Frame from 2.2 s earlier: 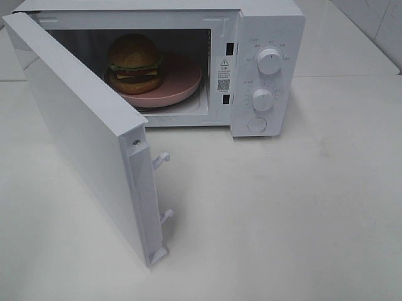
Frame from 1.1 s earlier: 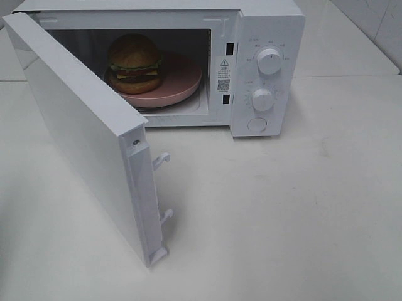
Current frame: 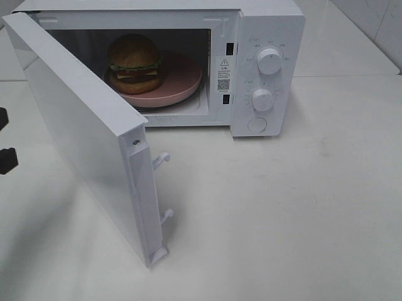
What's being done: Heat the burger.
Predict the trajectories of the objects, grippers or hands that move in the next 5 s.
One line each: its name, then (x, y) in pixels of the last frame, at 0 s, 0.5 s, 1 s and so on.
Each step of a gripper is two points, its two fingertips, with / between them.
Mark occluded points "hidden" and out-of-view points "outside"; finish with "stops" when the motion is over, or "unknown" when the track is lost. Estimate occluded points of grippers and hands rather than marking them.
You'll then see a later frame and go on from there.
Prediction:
white microwave door: (85, 130) (87, 130) (123, 102) (127, 89) (129, 80) (129, 77) stops
left gripper: (3, 112)/(7, 117) (55, 107)/(60, 112) (111, 87)/(117, 90) (141, 76)/(148, 78) (168, 70)/(175, 71) (187, 67)/(194, 69) (195, 61)/(203, 62) (178, 86)/(199, 88) (145, 147)/(196, 158) (43, 154)/(107, 165) outside

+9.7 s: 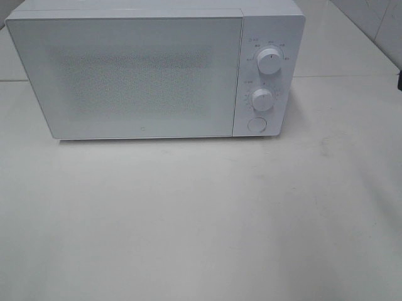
right gripper: (400, 80)/(401, 75) (361, 83)/(391, 77) (340, 99)/(396, 91) (301, 111)/(358, 105) (284, 112)/(338, 112) (264, 108)/(312, 108) (251, 102)/(298, 102) (242, 97)/(288, 97) (240, 95)/(285, 95) (251, 96)/(274, 97) (251, 96)/(274, 97)

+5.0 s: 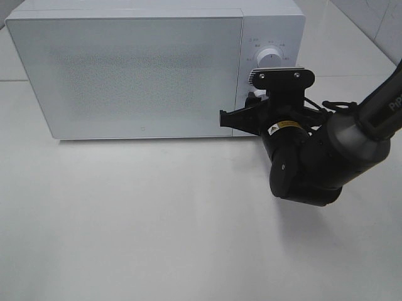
right gripper: (251, 96)/(274, 97) (255, 91)/(271, 104) (258, 90)/(266, 108) (263, 89)/(260, 110) (265, 88)/(257, 111) (264, 87)/(256, 114) (264, 87)/(256, 117) (257, 85)/(260, 126) (235, 119)/(254, 138) (249, 150)/(273, 162) (278, 174)/(308, 184)

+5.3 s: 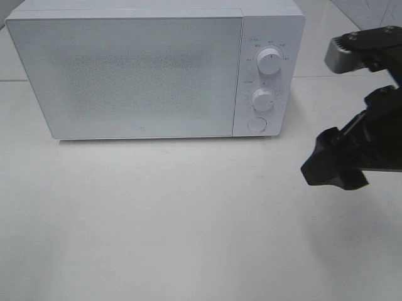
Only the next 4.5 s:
right gripper: (305, 176)/(347, 186) (400, 166)/(401, 177) outside outside outside outside outside (367, 84)/(379, 83) (358, 90)/(376, 88) (332, 107)/(350, 106)

